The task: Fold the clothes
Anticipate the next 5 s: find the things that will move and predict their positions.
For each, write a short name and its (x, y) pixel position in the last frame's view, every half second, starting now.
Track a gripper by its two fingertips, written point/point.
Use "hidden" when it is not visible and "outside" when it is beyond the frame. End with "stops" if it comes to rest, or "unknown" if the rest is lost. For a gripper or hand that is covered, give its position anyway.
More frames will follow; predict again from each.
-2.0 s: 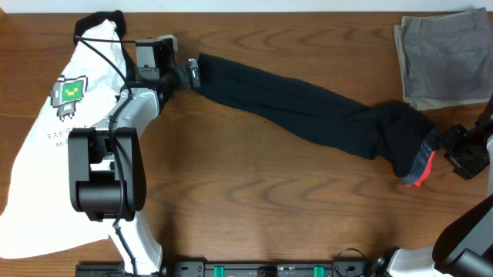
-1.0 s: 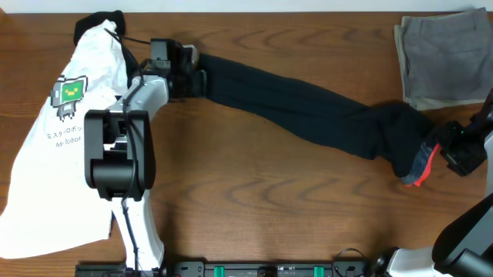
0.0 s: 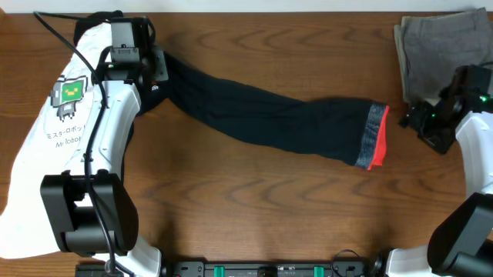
black pants with red waistband: (283, 121) (291, 123) (293, 123) (294, 123) (298, 124) stops
robot's left gripper: (148, 62)/(149, 62) (187, 86)/(188, 87) (224, 100)/(225, 100) (247, 117)/(247, 117) (260, 130)/(261, 130) (248, 114)/(272, 137) (231, 92)/(263, 107) (214, 90)/(246, 101) (221, 88)/(251, 98) (219, 92)/(245, 99) (214, 92)/(236, 96)

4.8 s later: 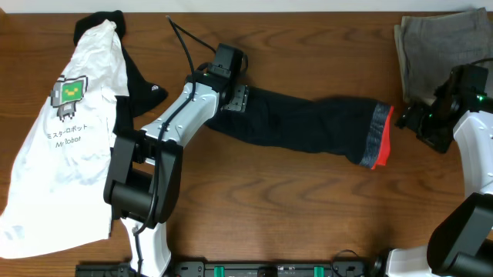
robot's left gripper: (215, 91)/(238, 97) (217, 93)/(233, 95) (219, 98)/(229, 98) (226, 96)/(226, 96) (260, 90)/(265, 91) (250, 94)/(284, 98) (216, 83)/(252, 85) (171, 90)/(208, 88) (147, 92)/(185, 88) (142, 93)/(180, 89) (130, 96)/(168, 92)
robot's right gripper: (398, 122)/(425, 139) (398, 122)/(425, 139) (398, 122)/(425, 139) (398, 122)/(425, 139) (398, 123)/(425, 140) (396, 129)/(423, 146) (382, 132)/(407, 144) (369, 129)/(391, 137) (371, 126)/(395, 135) (371, 129)/(390, 138) (377, 135)/(377, 135)

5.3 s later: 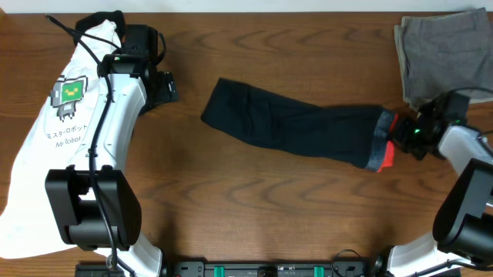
black pants with red waistband: (302, 127) (308, 124) (306, 124) (301, 125) (300, 125) (304, 125) (306, 125) (307, 126) (308, 126) (316, 127) (313, 120)
robot's right gripper: (390, 136)/(390, 136) (404, 116)/(404, 116) (392, 122)/(392, 123) (358, 120)/(358, 120) (343, 119)/(351, 121) (356, 128)/(376, 137) (365, 131)/(398, 144) (365, 142)/(396, 153) (373, 144)/(392, 152) (387, 153)/(388, 153) (391, 114)/(392, 114)

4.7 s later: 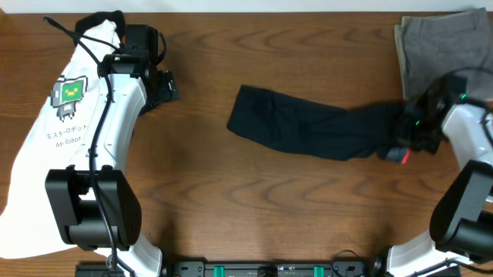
black pants with red waistband: (320, 127) (308, 115) (283, 112) (262, 111) (256, 120) (256, 120) (252, 120) stops
robot's left gripper: (126, 99)/(163, 92) (126, 99)/(163, 92) (126, 99)/(163, 92) (126, 97)/(163, 90) (126, 93)/(163, 85) (121, 92)/(159, 84) (87, 94)/(125, 79) (71, 100)/(107, 80) (85, 100)/(119, 80) (128, 112)/(161, 97) (153, 111)/(187, 104)
robot's right gripper: (399, 139)/(400, 139) (356, 103)/(357, 103) (286, 84)/(287, 84) (263, 100)/(264, 100) (227, 128)/(250, 116) (246, 116)/(269, 107) (238, 123)/(251, 118) (205, 134)/(215, 127) (237, 93)/(254, 87) (304, 80)/(332, 83) (309, 86)/(341, 88)

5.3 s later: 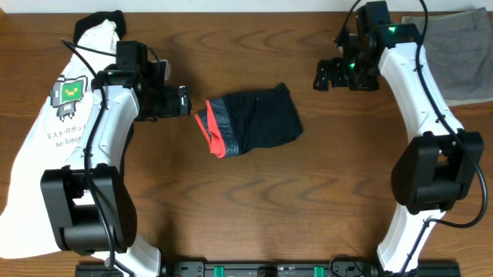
black pants with red waistband: (251, 120) (251, 120) (251, 120) (251, 120) (259, 107) (288, 86) (294, 82) (296, 83) (314, 65) stops
robot's left gripper: (157, 108)/(190, 106) (180, 124)/(208, 123) (159, 115)/(188, 110) (130, 107)/(160, 95) stops
robot's right gripper: (317, 86)/(351, 87) (337, 83)/(371, 88) (303, 91)/(304, 91) (273, 134)/(273, 134) (292, 106)/(292, 106) (319, 77)/(342, 72) (287, 80)/(288, 80) (281, 116)/(281, 116) (327, 105)/(327, 105) (322, 103)/(337, 106) (294, 93)/(322, 108)

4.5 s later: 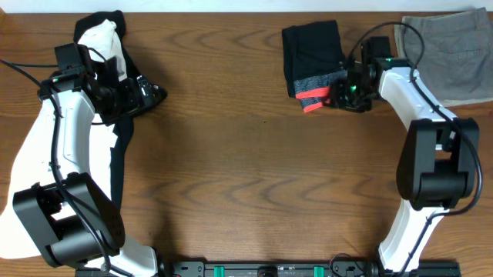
black pants with red waistband: (314, 64) (314, 64) (314, 64) (314, 64) (314, 64) (314, 64) (318, 64) (324, 64) (330, 64) (347, 64) (391, 25)
robot's right gripper: (322, 103)/(337, 106) (294, 93)/(322, 108) (305, 88)/(329, 110) (295, 93)/(322, 111) (303, 86)/(329, 108) (312, 83)/(334, 107) (315, 74)/(332, 90) (323, 77)/(324, 77) (347, 70)/(348, 70) (353, 60)/(354, 60) (410, 12)/(411, 13)

